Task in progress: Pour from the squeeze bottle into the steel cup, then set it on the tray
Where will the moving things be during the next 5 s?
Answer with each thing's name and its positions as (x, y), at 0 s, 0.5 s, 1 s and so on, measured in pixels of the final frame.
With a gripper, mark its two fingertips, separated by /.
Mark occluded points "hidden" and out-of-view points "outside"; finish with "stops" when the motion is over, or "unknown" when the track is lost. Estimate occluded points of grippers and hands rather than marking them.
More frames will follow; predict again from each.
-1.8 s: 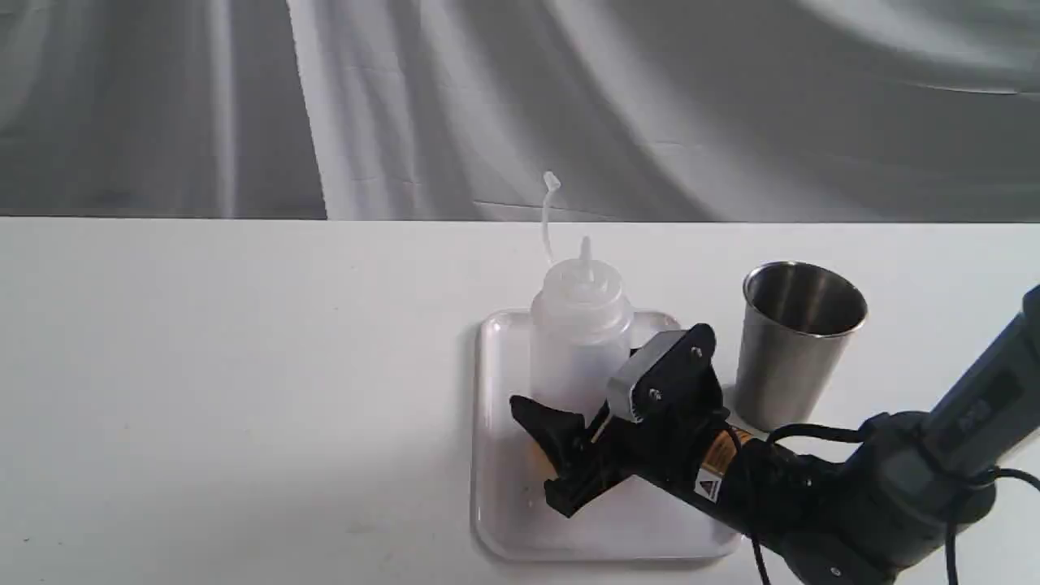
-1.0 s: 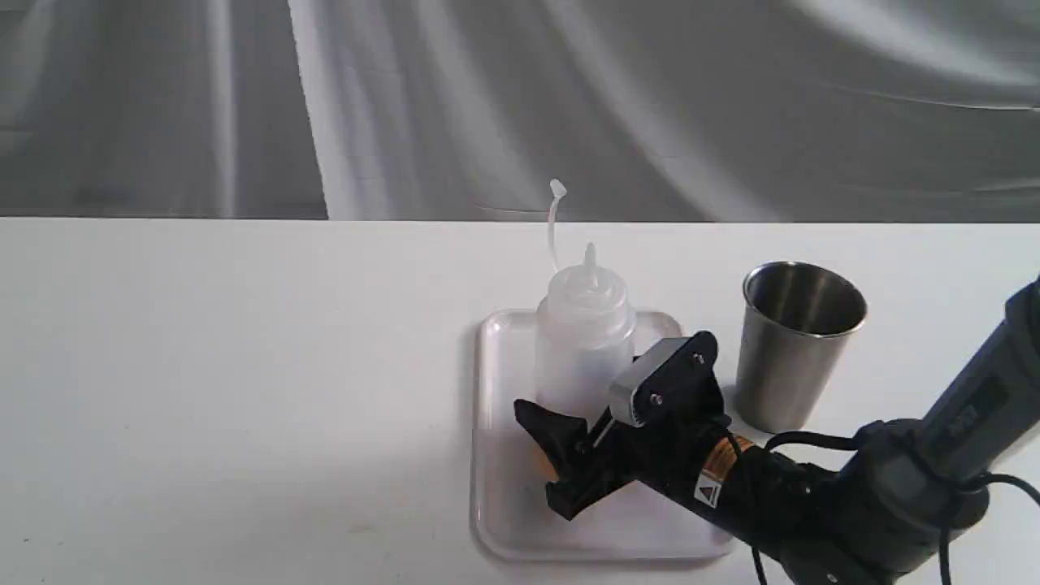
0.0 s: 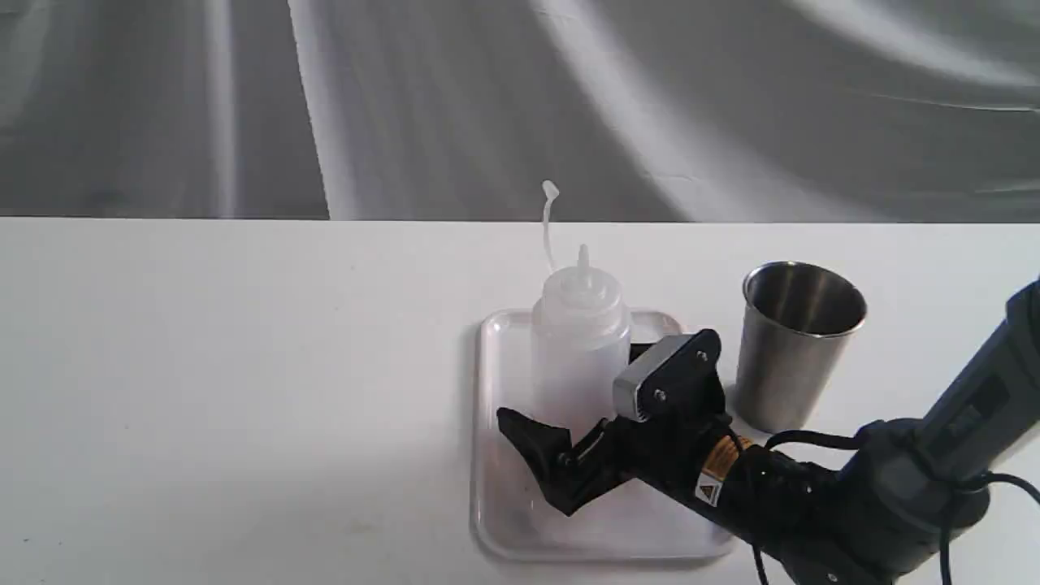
robot's right gripper: (505, 419)/(590, 352) (521, 443)/(609, 372) (536, 456)/(627, 383) (543, 431)/(638, 363) (585, 429)/(691, 355) (628, 331)/(748, 240) (709, 285)/(710, 284) (727, 357)/(727, 357) (750, 385)/(750, 385) (797, 471)/(797, 471) (820, 580)/(820, 580)

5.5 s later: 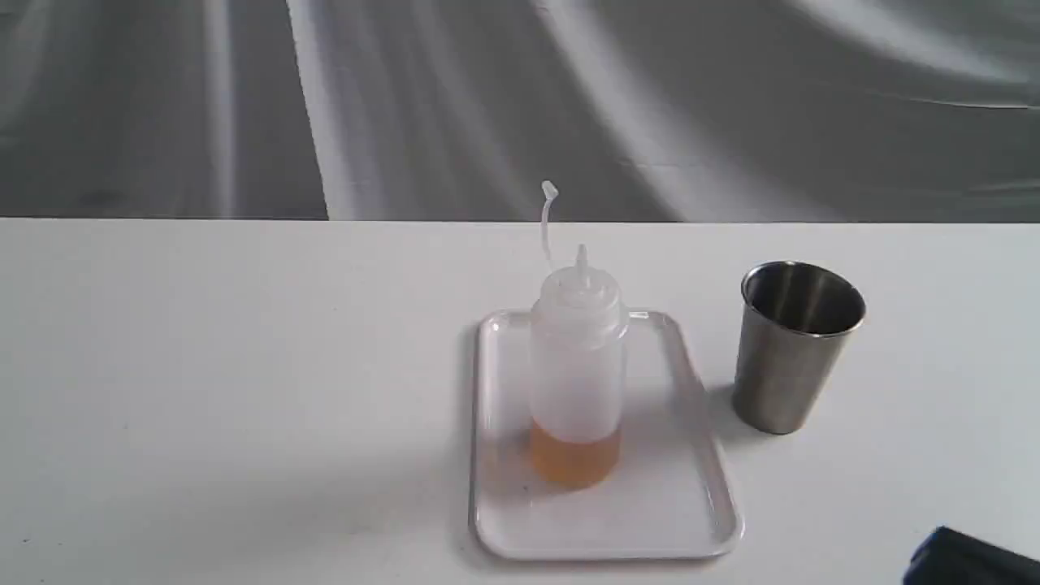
robot's right gripper: (906, 557)/(906, 557) outside outside outside outside outside outside outside outside stops

